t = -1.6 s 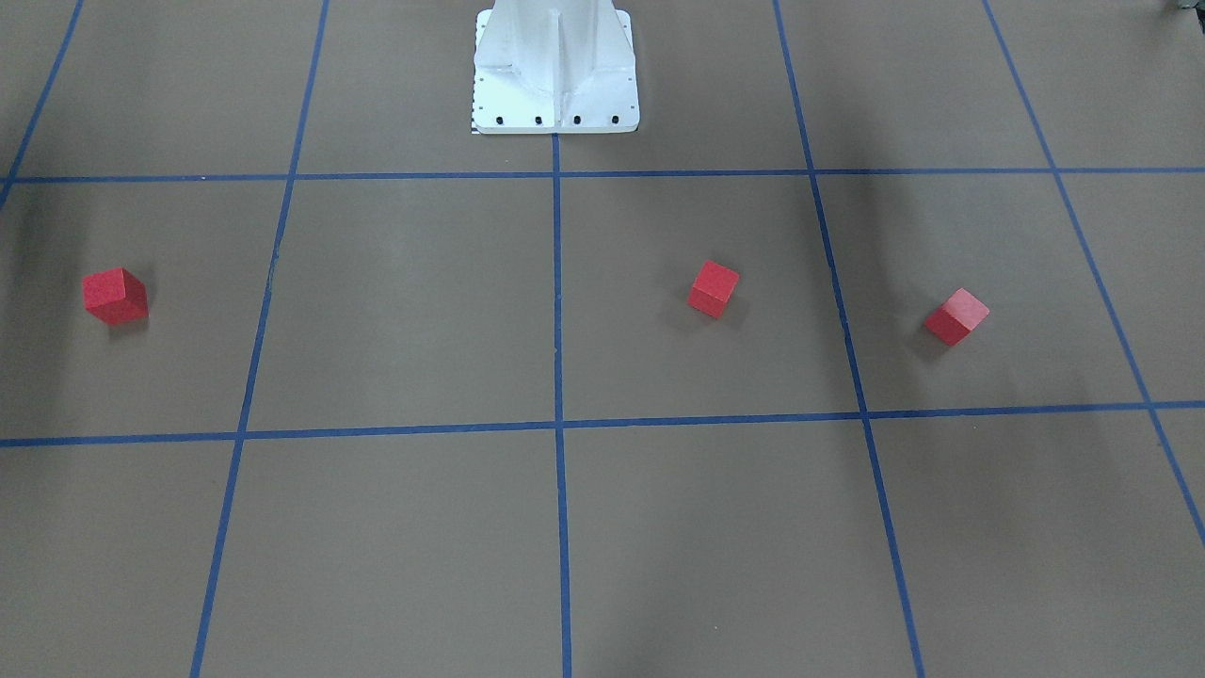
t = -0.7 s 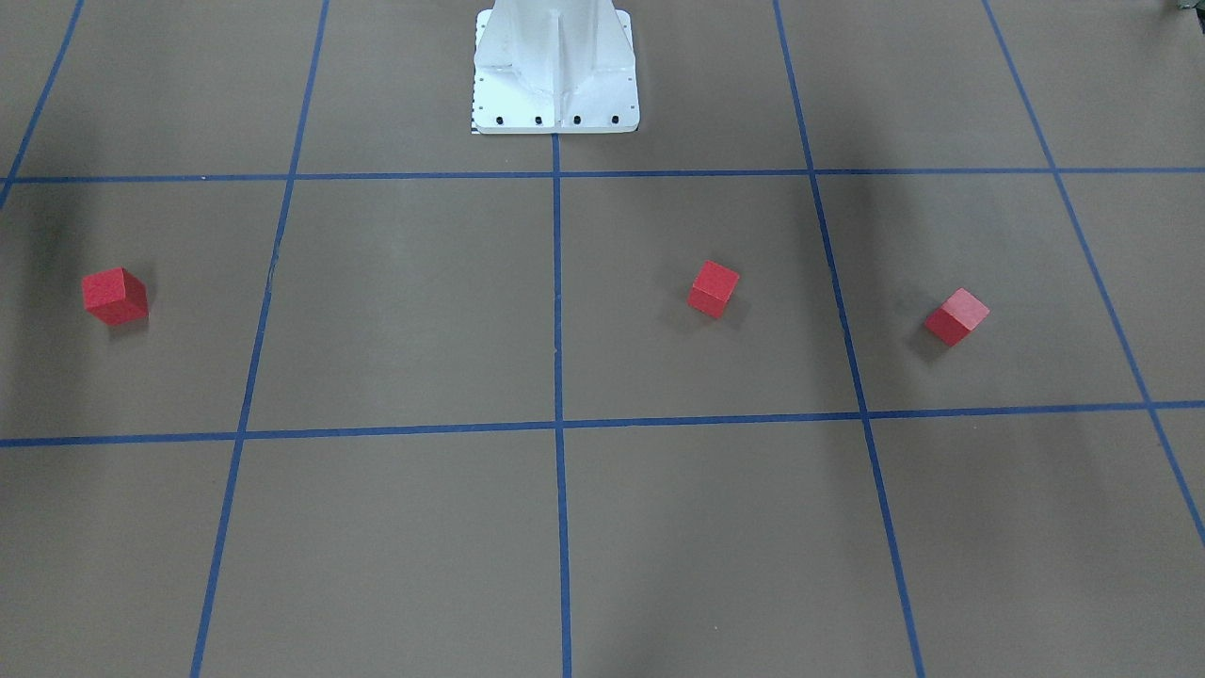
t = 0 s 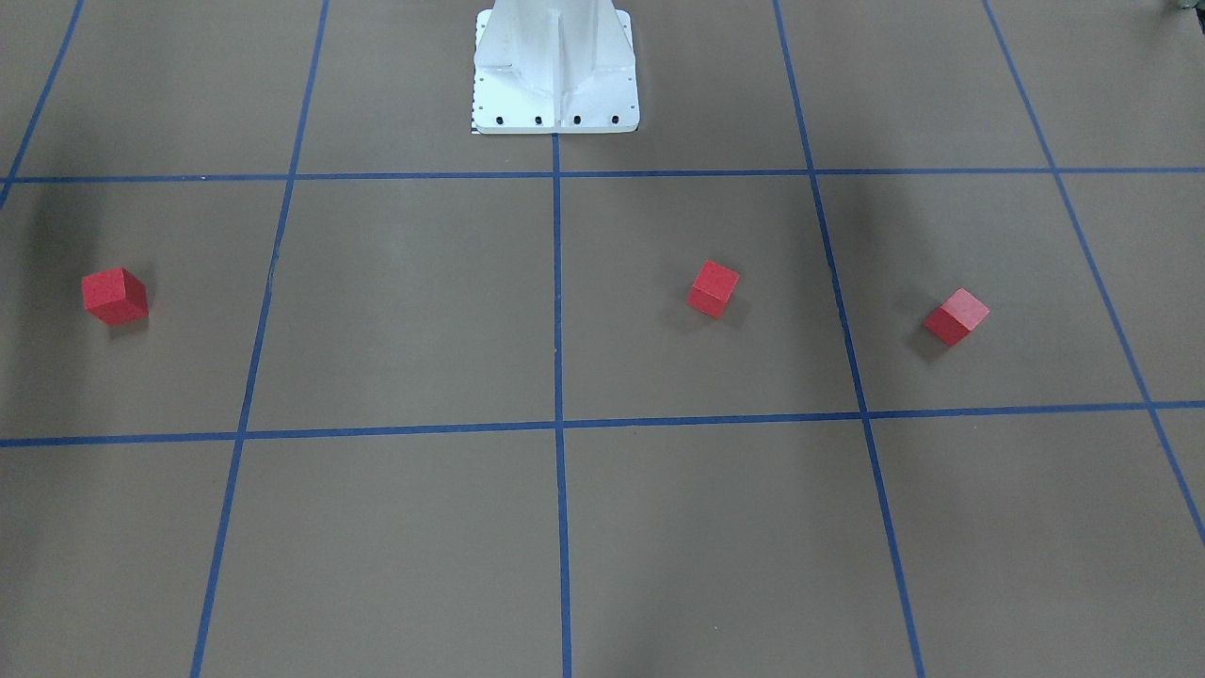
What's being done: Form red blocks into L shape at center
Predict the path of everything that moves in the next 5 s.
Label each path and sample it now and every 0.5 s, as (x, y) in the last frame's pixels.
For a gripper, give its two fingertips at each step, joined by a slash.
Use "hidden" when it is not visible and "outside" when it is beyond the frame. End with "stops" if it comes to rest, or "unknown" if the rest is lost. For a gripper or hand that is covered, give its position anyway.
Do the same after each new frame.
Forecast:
red cube block: (115, 296) (115, 296) (115, 296) (115, 296) (115, 296) (115, 296) (115, 296) (115, 296) (143, 308) (179, 320) (323, 315)
robot's right gripper: outside outside (71, 314)/outside (93, 282)/(17, 301) (130, 276)/(56, 294) (133, 281)/(60, 298) (133, 285)/(61, 302) (135, 287)/(69, 304) (138, 294)/(96, 306) (188, 317)/(146, 331) (326, 330)/(284, 339)

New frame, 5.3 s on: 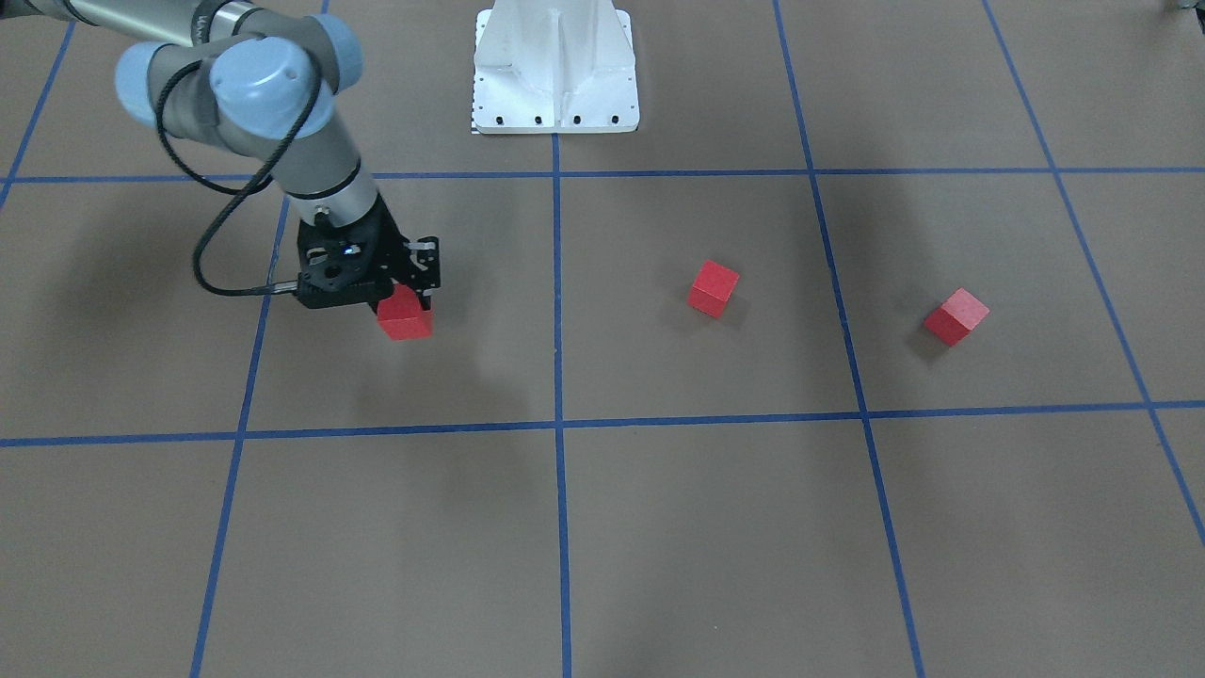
red cube block: (403, 313) (474, 288) (545, 264) (558, 263) stops
robot's left gripper: outside outside outside outside outside outside outside (1191, 301)/(1111, 270) (969, 297)/(899, 269) (824, 293)/(760, 267) (777, 288)/(715, 265)
robot's right gripper: (421, 310)/(380, 315) (549, 263)/(510, 264) (576, 256)/(538, 257) (577, 263)/(541, 264) (578, 263)/(541, 264) (588, 261)/(532, 263) (588, 265)/(522, 269) (482, 314)/(405, 320) (298, 347)/(210, 364) (117, 342)/(19, 367) (79, 339)/outside

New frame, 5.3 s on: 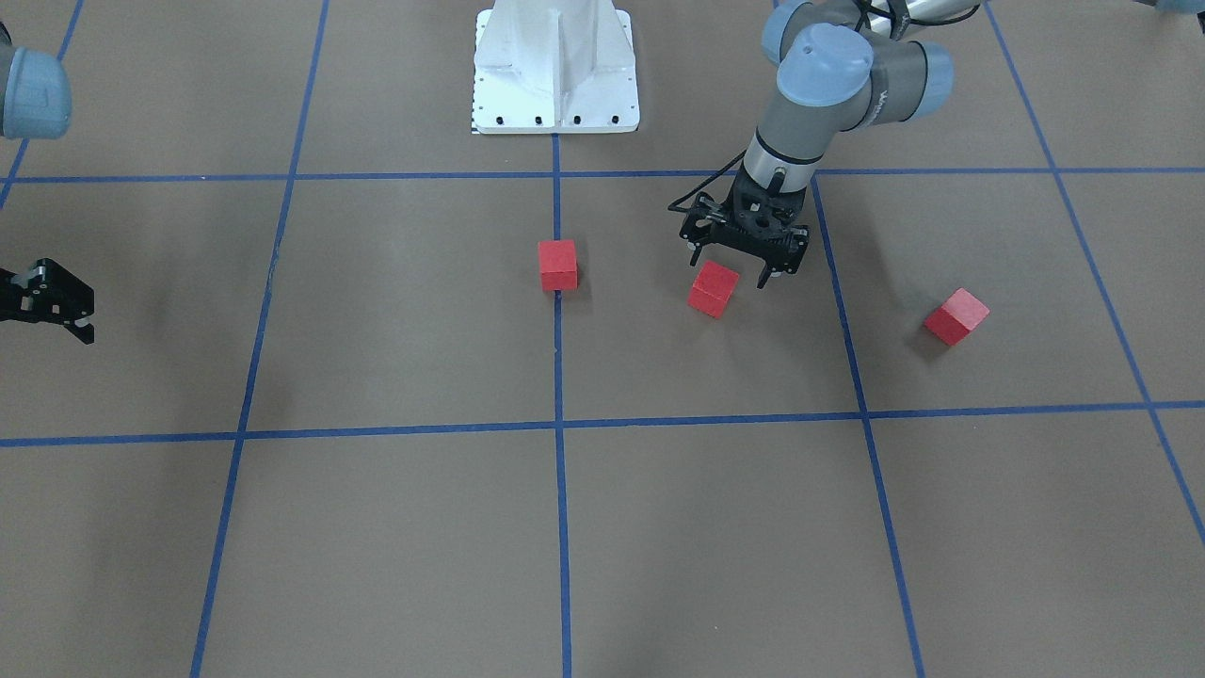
red cube block: (714, 288) (712, 287) (711, 285) (680, 285) (626, 286) (591, 297) (565, 302) (559, 292) stops
robot's left gripper: (758, 286)/(696, 265) (749, 298)/(688, 279) (736, 297)/(689, 281) (718, 281)/(682, 271) (649, 284)/(610, 281) (599, 303)/(560, 304) (580, 299)/(541, 301) (575, 292)/(537, 293) stops

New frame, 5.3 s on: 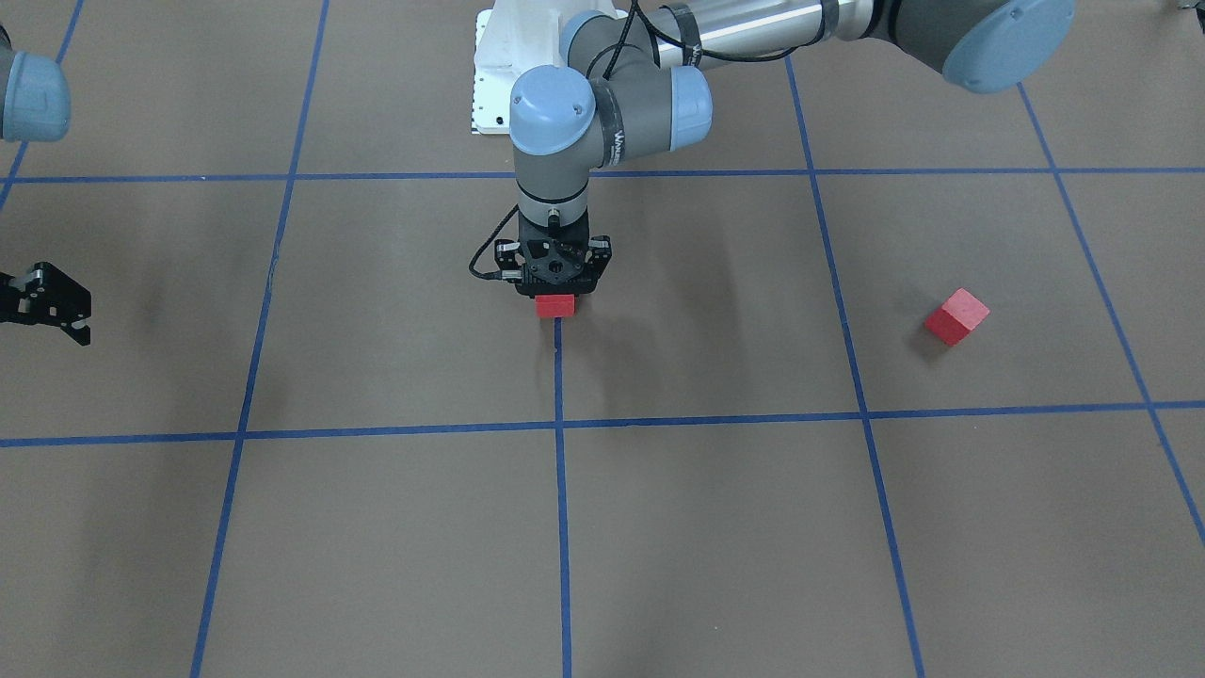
robot's left gripper: (572, 295)/(535, 296) (577, 296)/(540, 297) (576, 294)/(538, 295) (574, 293)/(537, 294) (576, 293)/(534, 294) (578, 293)/(534, 294) (589, 292)/(525, 293) (609, 294)/(542, 289) (683, 292)/(615, 280) (709, 300)/(641, 289) (736, 316)/(665, 300)
robot's right gripper: (73, 342)/outside (74, 342)/outside (74, 342)/outside (74, 342)/outside (74, 342)/outside (74, 343)/outside (75, 343)/outside (75, 343)/outside (75, 343)/outside (31, 352)/outside (18, 353)/outside

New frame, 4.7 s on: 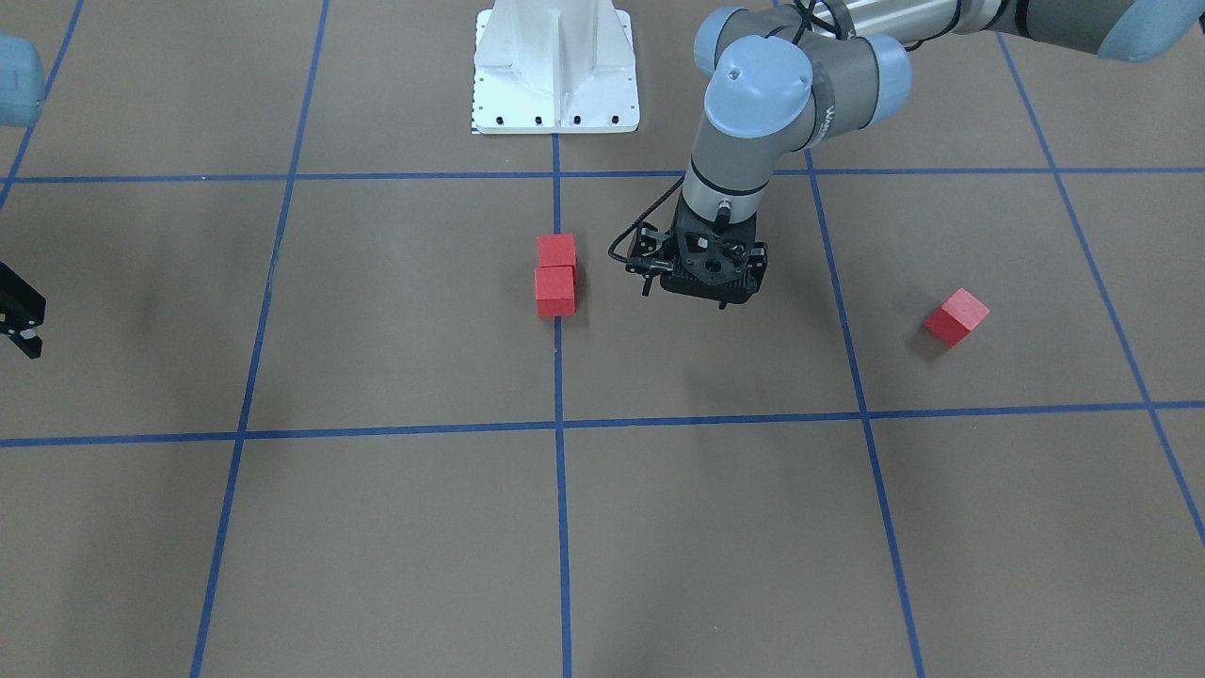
robot's left gripper: (720, 306)/(650, 293) (749, 317)/(677, 299) (788, 305)/(717, 285) (893, 298)/(823, 273) (956, 281)/(887, 254) (994, 281)/(922, 260) (1005, 298)/(934, 279) (1014, 316)/(947, 283) (1011, 329)/(953, 288) (1003, 331)/(950, 289) (985, 326)/(933, 286)
robot's right gripper: (20, 354)/outside (16, 352)/outside (3, 355)/outside stops

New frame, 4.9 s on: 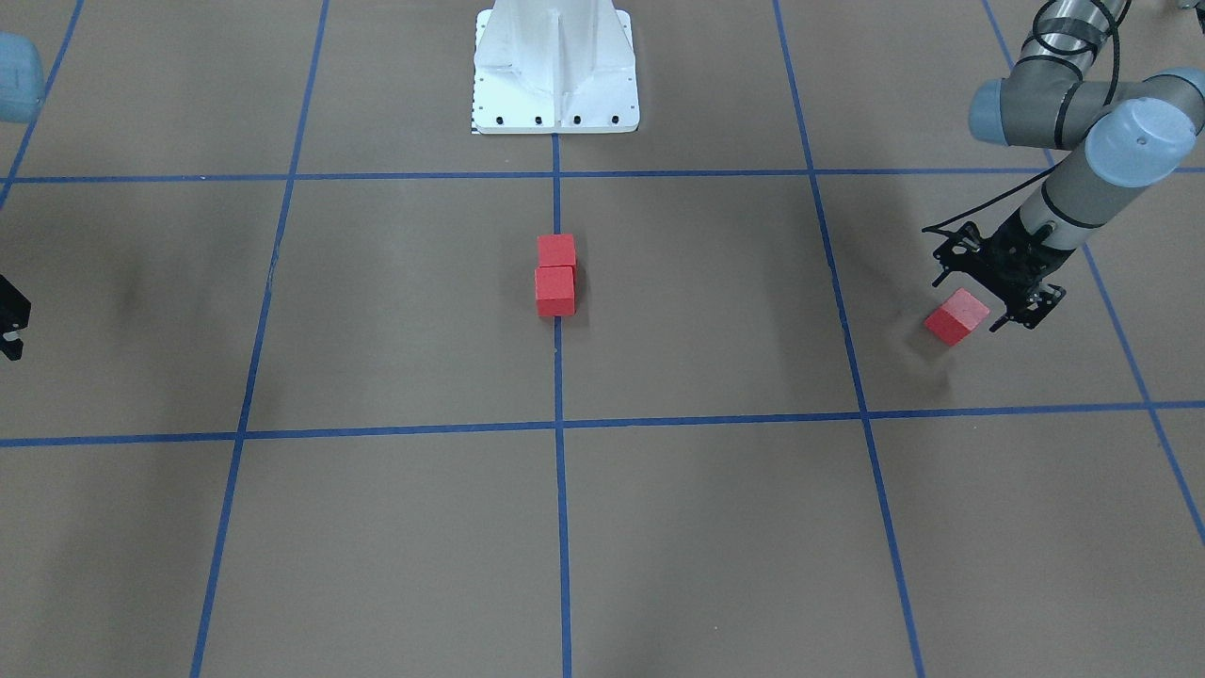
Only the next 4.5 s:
red cube block: (956, 316) (955, 315) (937, 306) (900, 307) (847, 317) (775, 322) (657, 293) (623, 306) (618, 297) (615, 287)
robot's left gripper: (991, 328)/(938, 287) (976, 326)/(928, 288) (959, 322)/(927, 295) (916, 317)/(890, 289) (864, 337)/(838, 306) (794, 344)/(769, 311) (672, 314)/(657, 279) (628, 331)/(626, 296) (619, 322)/(618, 288) (619, 308)/(617, 275)

